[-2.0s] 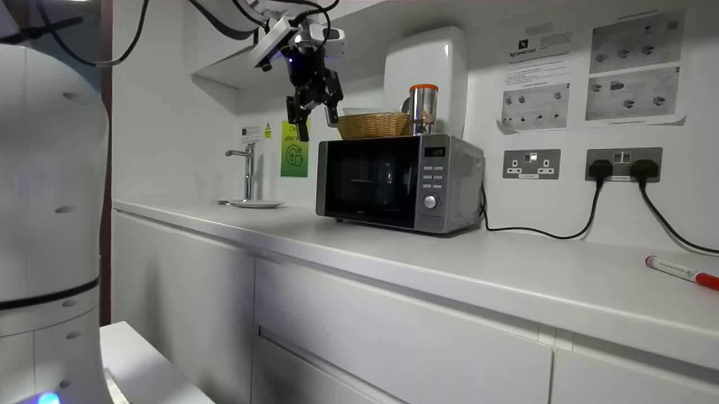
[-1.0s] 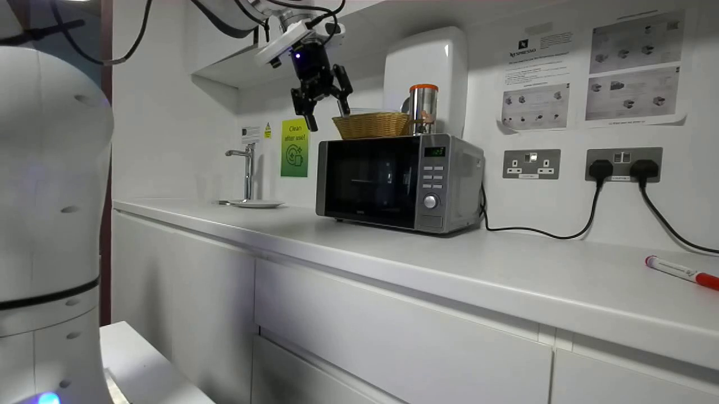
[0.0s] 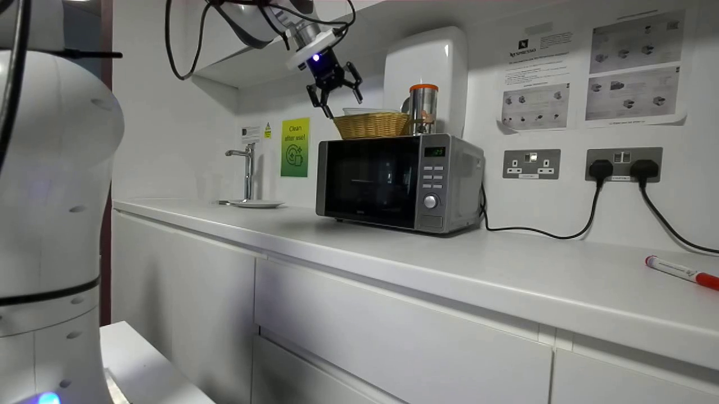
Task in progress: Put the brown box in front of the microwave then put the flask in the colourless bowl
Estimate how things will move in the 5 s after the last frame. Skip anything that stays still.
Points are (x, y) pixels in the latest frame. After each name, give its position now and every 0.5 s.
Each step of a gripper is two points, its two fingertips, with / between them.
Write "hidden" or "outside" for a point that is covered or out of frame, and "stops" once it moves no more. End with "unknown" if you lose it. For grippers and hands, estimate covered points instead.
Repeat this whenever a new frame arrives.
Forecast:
gripper: (360, 104)/(334, 118) (351, 100)/(325, 113) (341, 112)/(315, 123) (340, 117)/(314, 128) (342, 118)/(317, 130) (345, 118)/(320, 130) (345, 116)/(320, 129) (344, 122)/(320, 134) (344, 130)/(324, 139) (341, 131)/(336, 134) (340, 131)/(337, 132)

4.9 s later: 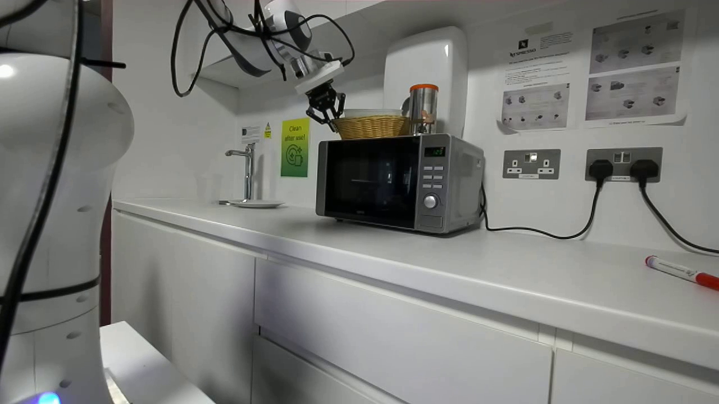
brown wicker basket: (372, 128) (372, 127) (368, 125) (364, 123) (359, 122) (357, 118) (354, 124) (354, 146) (363, 163) (371, 175) (371, 187)
clear plastic bowl: (373, 121) (373, 120) (371, 117) (366, 116) (362, 114) (358, 110) (356, 115) (358, 136) (366, 152) (373, 161) (372, 171)
gripper: (340, 131)/(337, 132) (340, 129)/(337, 130) (338, 124)/(334, 126) (330, 123)/(326, 125) (325, 123)/(322, 124) (319, 115)/(315, 116) (313, 120)/(309, 122) (310, 144)/(306, 146) (315, 162)/(310, 164) (328, 170)/(324, 172) (327, 176)/(323, 179)

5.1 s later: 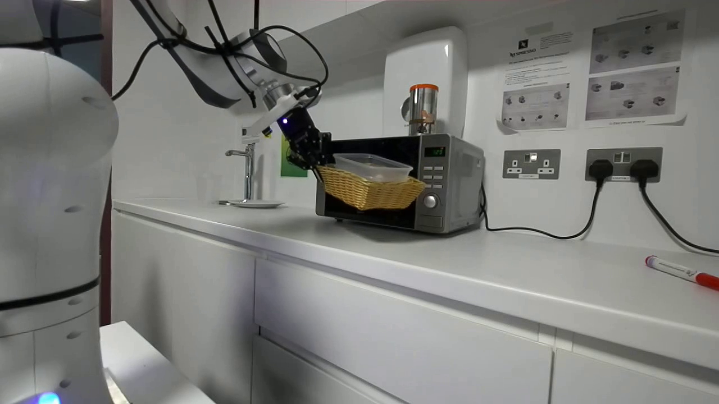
brown wicker basket: (371, 189) (376, 217) (374, 223) (367, 222) stops
clear plastic bowl: (372, 173) (377, 201) (376, 206) (367, 207) stops
gripper: (329, 179)/(325, 181) (336, 206)/(332, 207) (337, 212)/(334, 214) (328, 213)/(324, 215) (325, 209)/(321, 210) (330, 201)/(313, 208) (337, 186)/(305, 199) (338, 149)/(307, 163) (361, 104)/(336, 121) (386, 95)/(368, 114) (399, 94)/(389, 112)

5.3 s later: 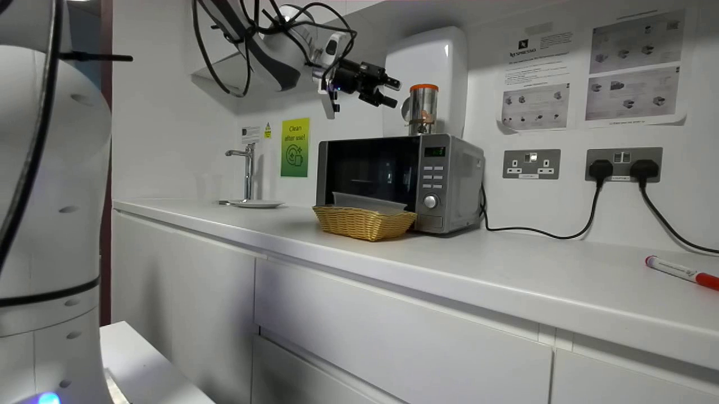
steel flask with orange lid: (422, 111) (422, 111) (422, 111) (422, 111) (424, 111) (426, 110) (427, 109) (428, 107) (428, 103) (418, 96) (401, 98)
gripper: (400, 88)/(395, 105) (390, 92)/(390, 106) (393, 101)/(392, 114) (410, 104)/(409, 117) (421, 102)/(419, 115) (424, 102)/(422, 116) (426, 104)/(425, 115) (426, 104)/(425, 115) (427, 96)/(425, 107) (421, 85)/(419, 100) (403, 85)/(399, 103)

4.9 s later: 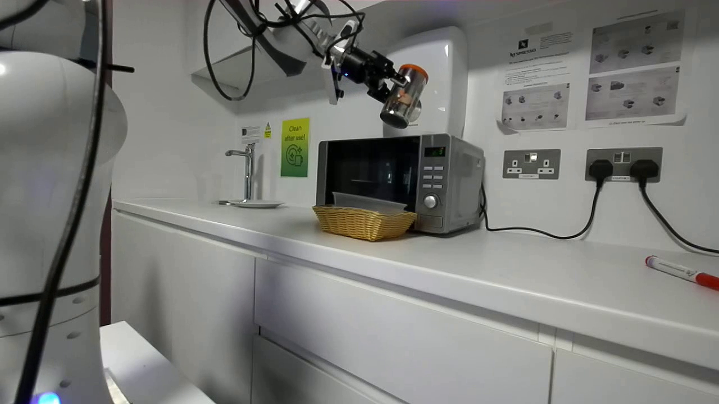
steel flask with orange lid: (404, 97) (381, 104) (363, 115) (357, 128) (360, 147) (371, 162) (376, 160) (378, 160) (383, 158) (383, 159) (378, 163)
gripper: (405, 85)/(402, 103) (384, 87)/(378, 107) (364, 103)/(359, 124) (359, 114)/(354, 131) (362, 141)/(355, 154) (377, 153)/(368, 168) (380, 152)/(372, 165) (382, 149)/(375, 162) (385, 150)/(379, 163) (385, 151)/(379, 164) (380, 154)/(374, 168)

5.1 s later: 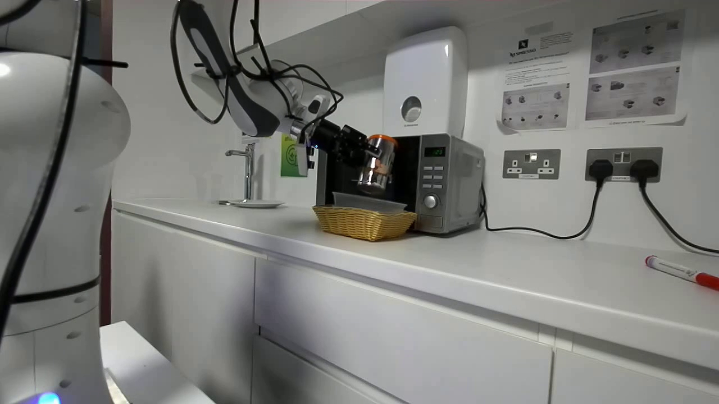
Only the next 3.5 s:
steel flask with orange lid: (377, 164) (376, 167) (376, 172) (375, 179) (374, 187) stops
gripper: (380, 155)/(374, 169) (379, 160)/(373, 173) (379, 164)/(373, 177) (379, 164)/(373, 177) (377, 161)/(370, 177) (373, 162)/(365, 178) (348, 143)/(335, 157) (331, 137)/(310, 149)

